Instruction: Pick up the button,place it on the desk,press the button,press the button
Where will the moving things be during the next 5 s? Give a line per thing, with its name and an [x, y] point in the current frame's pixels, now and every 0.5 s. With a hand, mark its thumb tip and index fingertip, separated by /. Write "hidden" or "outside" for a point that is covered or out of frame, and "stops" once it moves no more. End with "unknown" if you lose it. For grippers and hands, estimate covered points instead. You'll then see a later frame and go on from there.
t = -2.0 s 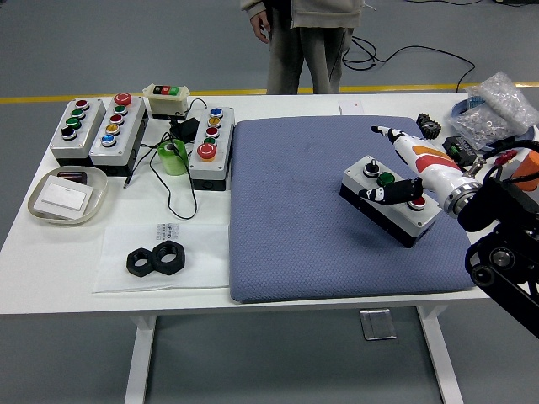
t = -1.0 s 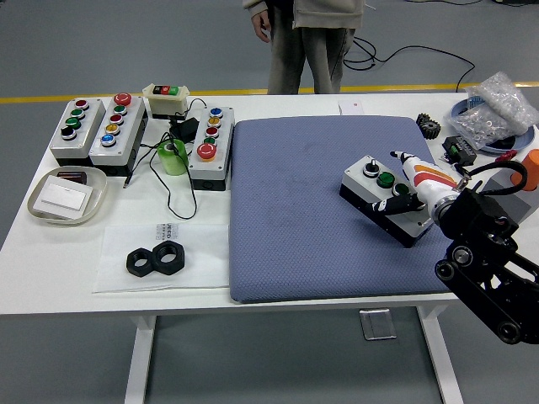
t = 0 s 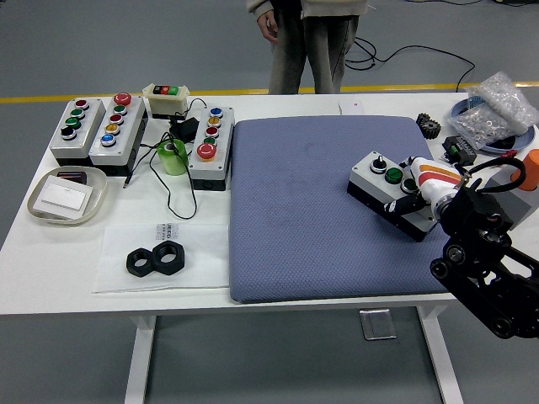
grey four-button control box: [398, 195] [389, 188] [376, 190] [372, 207] [365, 219] [366, 227] [370, 231] [374, 231] [378, 229] stops
white and black robot hand: [384, 209]/[400, 165] [380, 205]/[387, 156] [376, 211]/[364, 157] [375, 230]/[353, 177] [369, 241]/[343, 191] [369, 248]/[343, 199] [372, 251]/[346, 203] [376, 251]/[350, 203] [381, 249]/[351, 197] [386, 247]/[352, 197] [387, 250]/[350, 196]

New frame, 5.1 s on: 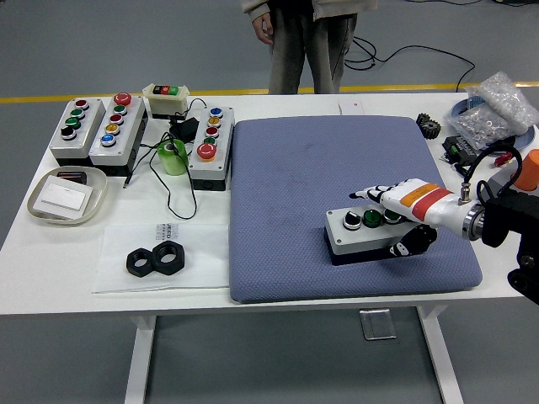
white and black robot hand: [387, 251]/[349, 196] [387, 257]/[351, 198] [372, 219]/[349, 143] [413, 141]/[421, 83] [429, 186]/[414, 162] [431, 221]/[412, 200] [428, 233]/[410, 213] [430, 233]/[413, 213] [426, 226]/[406, 207] [414, 231]/[394, 213] [411, 237]/[394, 218]

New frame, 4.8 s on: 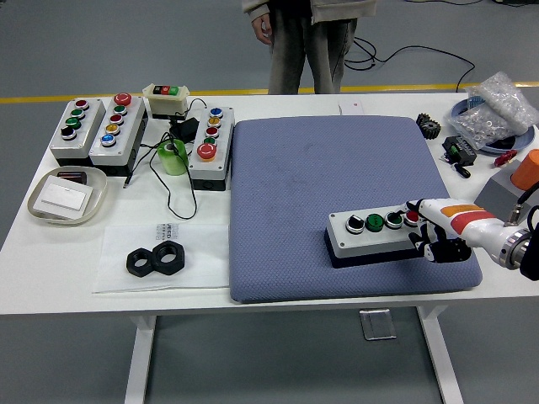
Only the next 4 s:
white and black robot hand: [411, 235]/[393, 216] [412, 240]/[394, 221] [434, 177]/[413, 141] [394, 210]/[389, 136] [387, 224]/[379, 151] [392, 183]/[404, 108] [439, 128]/[451, 93] [458, 109]/[467, 94] [461, 109]/[469, 97]
bystander's hand: [270, 34]/[271, 44] [271, 35]/[271, 45] [274, 31]/[272, 45] [282, 29]/[277, 34] [245, 24]/[240, 29] [226, 33]/[224, 38] [165, 17]/[169, 25] [120, 12]/[117, 14] [105, 4]/[100, 7]

